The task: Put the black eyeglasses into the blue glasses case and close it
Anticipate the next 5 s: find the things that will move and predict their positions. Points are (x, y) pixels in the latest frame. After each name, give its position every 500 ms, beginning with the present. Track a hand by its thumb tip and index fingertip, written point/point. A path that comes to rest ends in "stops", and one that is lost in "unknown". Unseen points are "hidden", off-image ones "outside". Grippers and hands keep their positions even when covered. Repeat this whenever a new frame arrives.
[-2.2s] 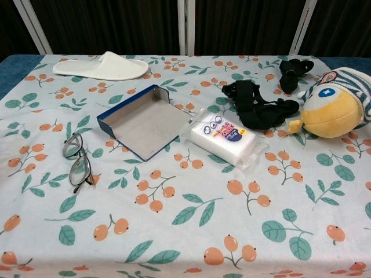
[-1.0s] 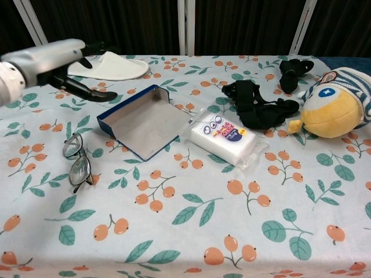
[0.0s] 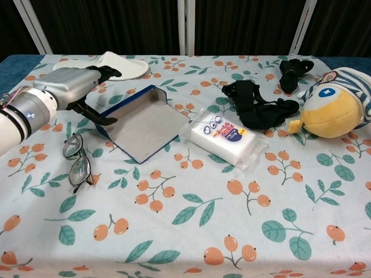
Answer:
blue glasses case: (141, 122) (108, 117) (111, 111) (113, 110) (107, 107) stops
black eyeglasses: (78, 162) (68, 152) (65, 144) stops
five-fingered robot hand: (117, 120)/(121, 75) (85, 100)/(100, 52) (93, 92)/(107, 44) (97, 91)/(110, 42) (89, 90)/(102, 41) (91, 97)/(106, 43) (60, 112)/(83, 71) (47, 137)/(72, 111) (56, 145)/(73, 128) (60, 143)/(67, 134) (61, 139)/(65, 134)

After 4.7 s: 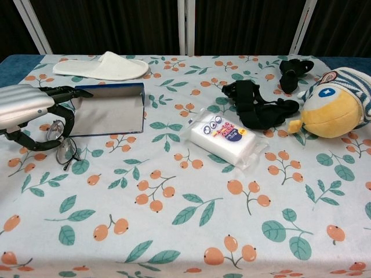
black eyeglasses: (63, 144) (66, 140) (74, 129) (91, 117) (104, 110) (112, 100) (116, 100) stops
five-fingered robot hand: (60, 142)/(65, 136) (62, 137)/(65, 132) (68, 127)/(71, 123) (85, 115)/(88, 111) (100, 109)/(102, 105) (107, 101)/(109, 96) (111, 100)/(114, 96) (110, 98)/(114, 93) (118, 99)/(132, 60) (104, 140)/(119, 109) (107, 138)/(120, 113)

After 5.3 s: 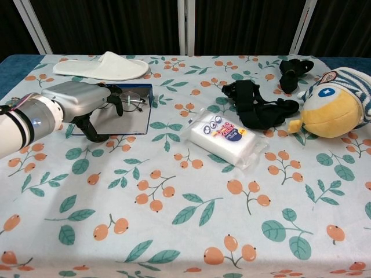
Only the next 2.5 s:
blue glasses case: (114, 108) (115, 99) (115, 99) (97, 115) (68, 128) (73, 126)
black eyeglasses: (116, 101) (118, 96) (118, 97) (101, 114) (73, 128) (75, 127)
five-fingered robot hand: (108, 137)/(121, 115) (104, 120)/(108, 113) (103, 111)/(106, 105) (79, 119)/(81, 112) (51, 122)/(55, 114) (69, 117)/(82, 96)

